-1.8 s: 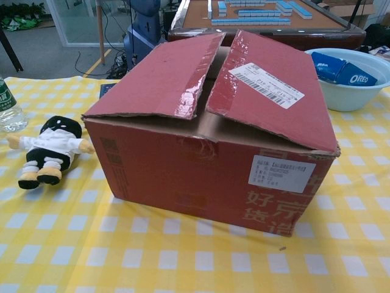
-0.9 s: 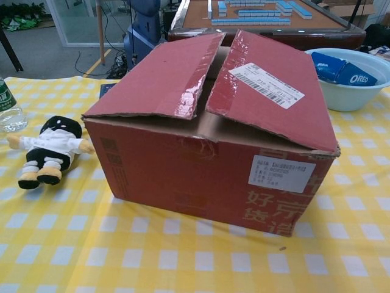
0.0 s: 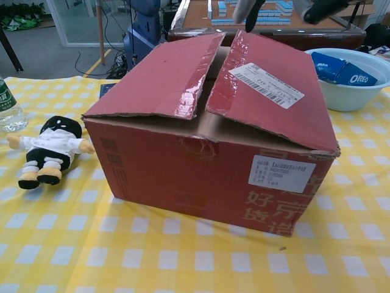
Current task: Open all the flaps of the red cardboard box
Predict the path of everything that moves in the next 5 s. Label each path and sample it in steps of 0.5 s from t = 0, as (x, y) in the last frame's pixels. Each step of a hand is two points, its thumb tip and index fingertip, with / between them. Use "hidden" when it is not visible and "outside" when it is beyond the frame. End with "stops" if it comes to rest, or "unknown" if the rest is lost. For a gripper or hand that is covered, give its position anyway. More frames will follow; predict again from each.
red cardboard box: (211, 131) (211, 131) (213, 132) (218, 132) (218, 129) (219, 129) (222, 127) (224, 128) (222, 131) stops
right robot hand: (296, 0)/(238, 22) (230, 19)/(190, 56) (242, 25)/(202, 62) (252, 27)/(213, 65) (264, 0)/(218, 28) outside outside outside outside outside outside

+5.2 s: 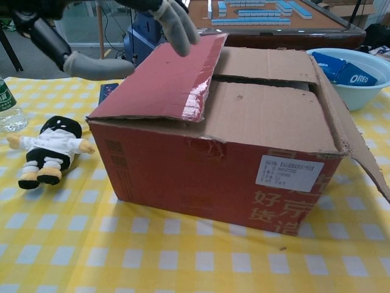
red cardboard box: (222, 132) (222, 132) (222, 132) (222, 132) (221, 131) (218, 128) (216, 126) (214, 125) (213, 125) (219, 132) (219, 132)
left robot hand: (132, 68)/(184, 54) (206, 90)/(241, 78) (221, 100)/(230, 96) (223, 102)/(215, 97) (203, 68)/(195, 62) (171, 28)/(163, 22) (143, 1)/(134, 0) outside outside outside outside

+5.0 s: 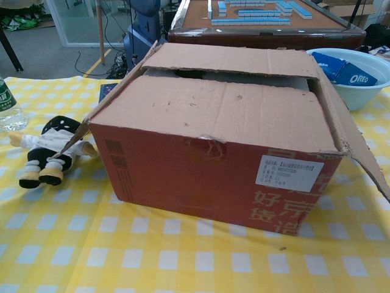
red cardboard box: (219, 132) (219, 132) (219, 132) (219, 132) (219, 132) (220, 127) (221, 123) (221, 123) (219, 132) stops
right robot hand: outside (375, 43)/(337, 3) (335, 55)/(295, 10) (299, 77)/(265, 37) (288, 72)/(258, 29) (295, 30)/(270, 10) outside outside outside outside (324, 40)/(279, 64)

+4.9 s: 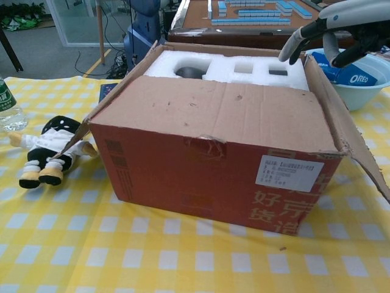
red cardboard box: (219, 132) (219, 132) (220, 132) (220, 133) (220, 134) (220, 130) (220, 122) (218, 122) (215, 137) (211, 158) (210, 159)
right robot hand: (328, 35)/(282, 59) (307, 56)/(270, 85) (313, 55)/(275, 86) (322, 53)/(280, 85) (343, 42)/(287, 70) (358, 24)/(297, 39) (360, 9)/(305, 15) outside outside (376, 9)/(320, 29) outside

